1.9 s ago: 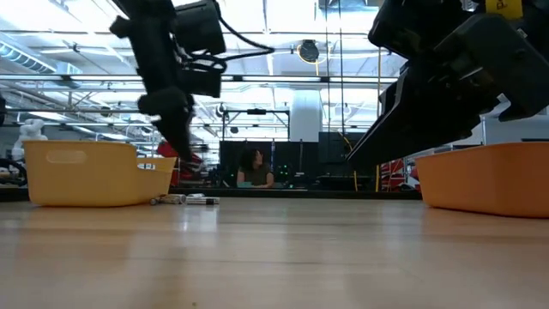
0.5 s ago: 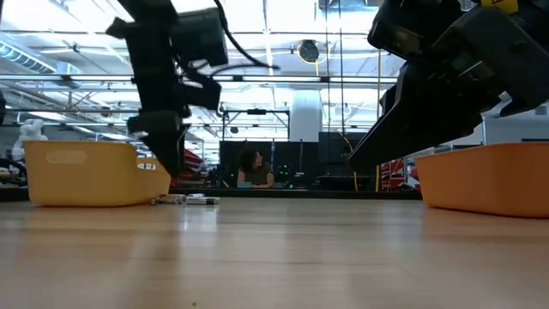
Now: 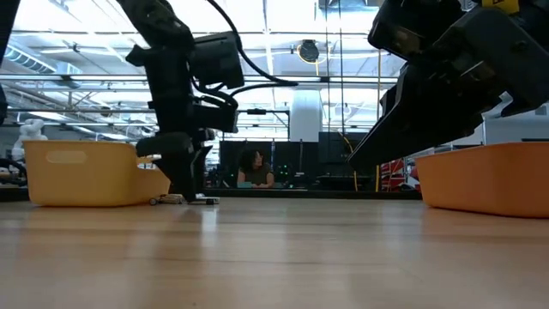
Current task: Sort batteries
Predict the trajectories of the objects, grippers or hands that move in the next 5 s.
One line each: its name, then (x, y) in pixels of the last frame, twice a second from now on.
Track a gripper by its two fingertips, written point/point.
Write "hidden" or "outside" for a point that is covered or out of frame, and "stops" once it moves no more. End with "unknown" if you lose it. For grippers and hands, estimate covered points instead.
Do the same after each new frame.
silver and black battery: (200, 202) (201, 190) (202, 179) (202, 170) hidden hidden hidden hidden hidden hidden hidden
silver battery: (196, 197) (196, 197) (196, 197) (196, 197) (196, 197) (196, 197) (196, 197) (196, 197) (196, 197) (194, 190) (183, 152)
robot's left gripper: (201, 191)/(193, 199) (200, 201)/(197, 203) (198, 206)/(197, 206) (191, 156)/(190, 156) (141, 146)/(139, 148) (187, 139)/(184, 144) (206, 168)/(211, 171) (199, 182)/(206, 182) (194, 200)/(200, 202) (203, 202)/(204, 202) (194, 152)/(195, 152)

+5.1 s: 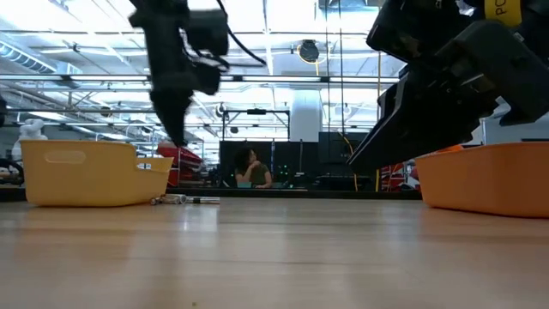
silver and black battery: (207, 200) (207, 200) (207, 200) (207, 200) (207, 200) (207, 200) (207, 200) (207, 200) (207, 200) (184, 181) (160, 163)
robot's left gripper: (179, 145)/(179, 144) (124, 146)/(122, 147) (163, 131)/(164, 133) (265, 73)/(270, 72) (259, 109)/(263, 110) (243, 136)/(247, 136) (198, 151)/(197, 151) (217, 172)/(217, 173) (212, 203)/(210, 206) (226, 187)/(226, 187) (164, 155)/(163, 155)
robot's right gripper: (351, 168)/(349, 167) (352, 168)/(349, 167) (350, 167)/(348, 166) (330, 155)/(333, 154) (343, 94)/(344, 94) (342, 81)/(343, 82) (341, 96)/(343, 98) (336, 97)/(337, 99) stops

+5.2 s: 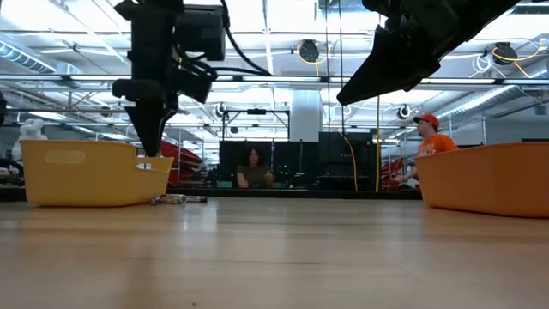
robot's left gripper: (154, 155)/(153, 155) (147, 152)/(144, 154) (163, 150)/(159, 154) (195, 162)/(193, 166) (206, 172)/(206, 175) (204, 189)/(201, 193) (196, 207)/(196, 208) (204, 173)/(203, 174) (149, 144)/(147, 144) (155, 154)/(153, 156) (189, 169)/(184, 173)

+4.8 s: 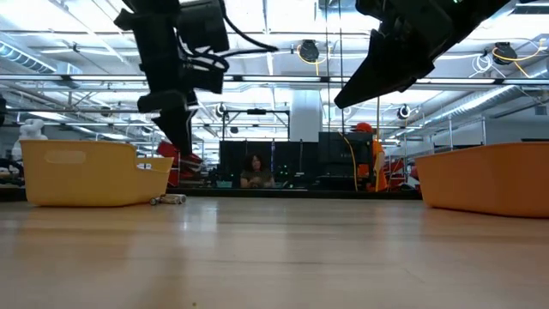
yellow plastic basket: (96, 173) (96, 173) (89, 173) (86, 173) (84, 173) stops
pinkish silver battery: (173, 198) (173, 198) (173, 198) (173, 198) (173, 198) (173, 198) (173, 198) (197, 198) (217, 198) stops
silver and black battery: (170, 201) (170, 201) (170, 201) (170, 201) (170, 201) (170, 201) (170, 201) (195, 201) (214, 201) stops
robot's left gripper: (189, 153)/(188, 155) (191, 178)/(181, 185) (162, 184)/(140, 189) (164, 187)/(142, 193) (170, 180)/(148, 184) (180, 179)/(163, 185) (182, 198)/(167, 204) (208, 195)/(201, 200) (220, 194)/(218, 195) (219, 194)/(215, 196) (220, 187)/(212, 194)

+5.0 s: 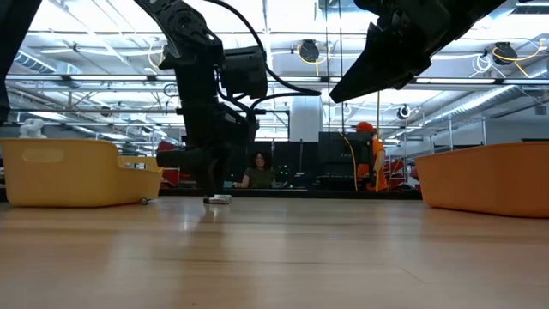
silver and black battery: (216, 201) (217, 201) (217, 201) (216, 201) (214, 201) (209, 201) (205, 201) stops
robot's left gripper: (220, 187)/(212, 194) (225, 187)/(218, 194) (223, 193)/(217, 197) (227, 192)/(221, 196) (223, 194)/(216, 198) (225, 184)/(218, 187) (217, 188)/(210, 192) (216, 203)/(208, 207) (217, 185)/(215, 186) (152, 145)/(150, 144) (142, 145)/(136, 148)
robot's right gripper: (331, 98)/(332, 99) (331, 98)/(332, 99) (331, 98)/(332, 99) (331, 98)/(332, 99) (332, 98)/(333, 99) (333, 130)/(334, 130) (328, 123)/(329, 123) (326, 120)/(327, 121) (327, 120)/(327, 121) (320, 128)/(320, 128) (308, 116)/(308, 116)

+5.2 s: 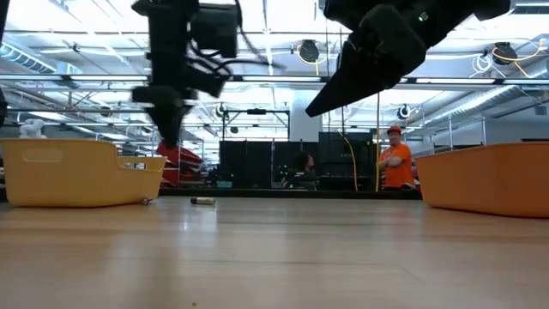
silver and black battery: (203, 201) (203, 201) (203, 201) (191, 176) (154, 144) hidden hidden hidden hidden hidden hidden
robot's left gripper: (174, 145)/(170, 149) (208, 177)/(202, 181) (211, 197)/(201, 203) (206, 198)/(204, 199) (159, 127)/(158, 127) (119, 152)/(116, 154) (180, 140)/(176, 141) (168, 186)/(150, 194) (154, 189)/(133, 199) (161, 183)/(138, 193) (163, 198)/(137, 206)
robot's right gripper: (307, 113)/(307, 113) (309, 111)/(309, 111) (313, 109)/(313, 110) (330, 125)/(329, 126) (343, 100)/(341, 102) (340, 98)/(339, 99) (323, 83)/(322, 85) (325, 93)/(323, 95) (325, 104)/(324, 105) stops

